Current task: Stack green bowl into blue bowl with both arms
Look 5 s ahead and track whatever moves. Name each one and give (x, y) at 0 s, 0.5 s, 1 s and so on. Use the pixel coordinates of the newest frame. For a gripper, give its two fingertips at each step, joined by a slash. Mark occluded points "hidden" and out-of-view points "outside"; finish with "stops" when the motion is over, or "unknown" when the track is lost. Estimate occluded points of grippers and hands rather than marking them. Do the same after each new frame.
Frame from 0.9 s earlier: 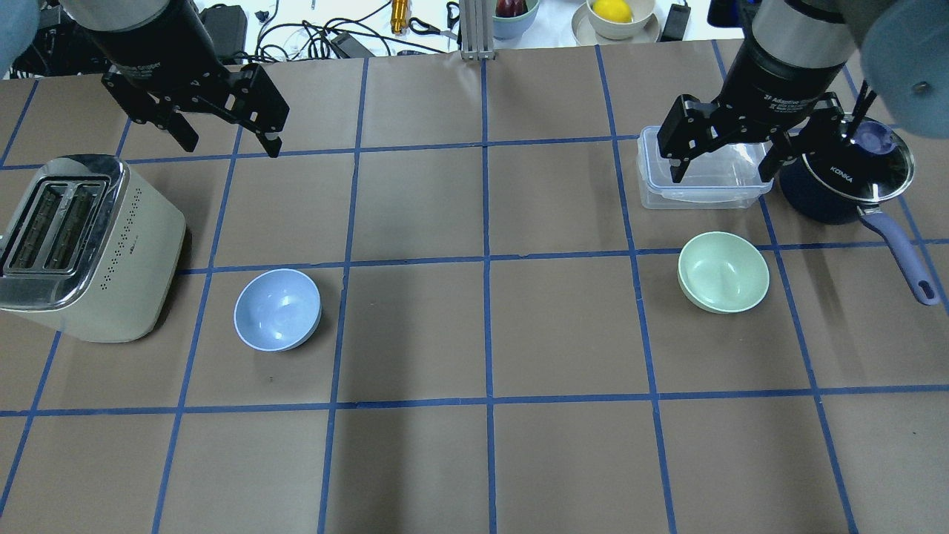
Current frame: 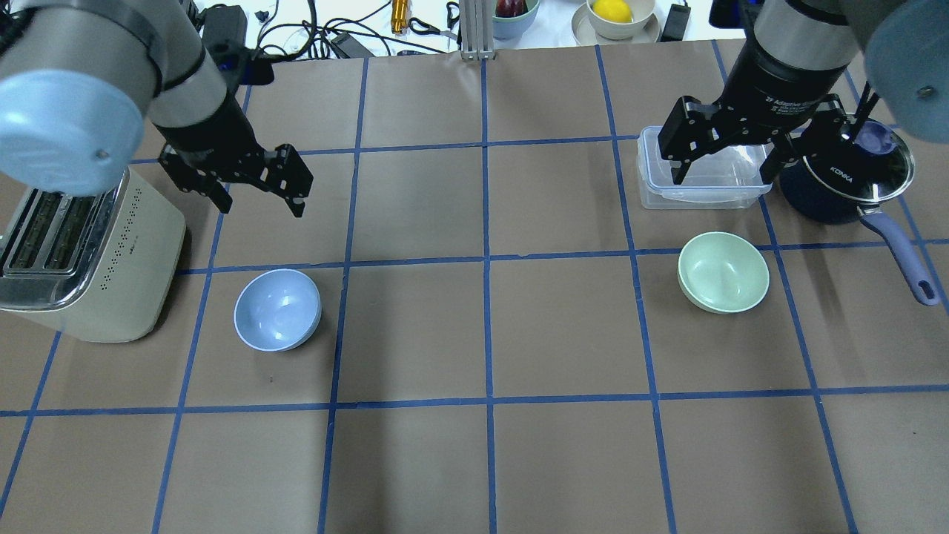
blue bowl: (277, 310) (277, 310) (278, 313) (291, 300) (360, 271) (432, 257) (466, 258) (480, 254) (478, 263) (479, 258) (480, 254)
green bowl: (724, 273) (724, 273) (724, 273) (724, 273) (724, 273) (726, 268) (731, 257) (737, 236) (735, 216) (637, 193) (533, 194)
robot's left gripper: (242, 227)/(307, 230) (282, 302)/(339, 304) (299, 324)/(347, 326) (327, 314)/(333, 314) (399, 265)/(401, 265) (485, 244)/(488, 244) (512, 253)/(516, 253) (421, 235)/(463, 230) (316, 218)/(378, 212) (203, 214)/(272, 214) (169, 202)/(243, 202)
robot's right gripper: (676, 179)/(758, 180) (707, 177)/(786, 177) (776, 204)/(844, 207) (753, 249)/(810, 251) (732, 272)/(783, 273) (746, 280)/(761, 280) (763, 262)/(765, 263) (771, 243)/(774, 243) (769, 218)/(771, 218) (680, 190)/(683, 190) (560, 205)/(562, 205)

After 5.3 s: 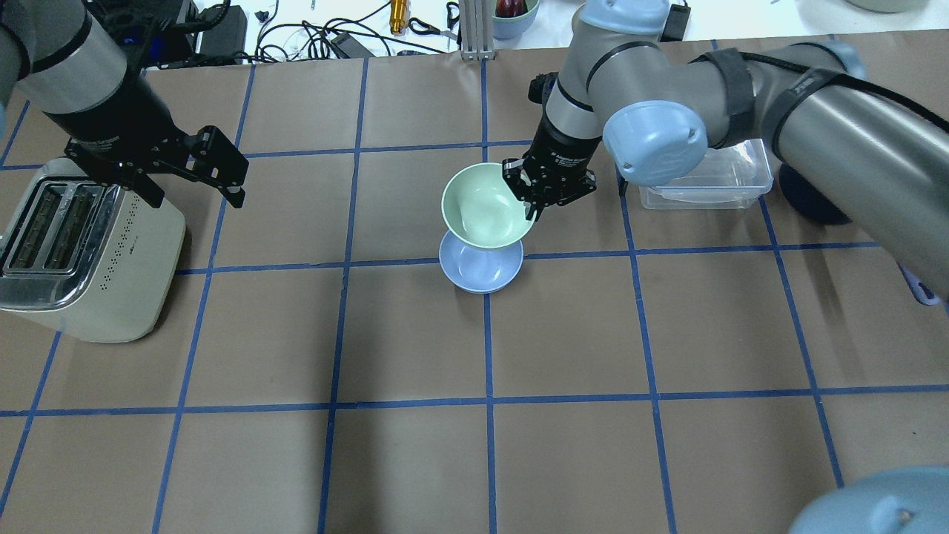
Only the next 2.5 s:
green bowl: (488, 205) (477, 233) (479, 243) stops
robot's left gripper: (162, 201)/(238, 200) (164, 181)/(241, 179) (171, 182)/(248, 180) (176, 183)/(252, 181) stops
robot's right gripper: (521, 222)/(524, 222) (514, 245)/(517, 245) (504, 233)/(537, 238) (570, 184)/(635, 194) (629, 184)/(706, 194) (652, 187)/(733, 196)

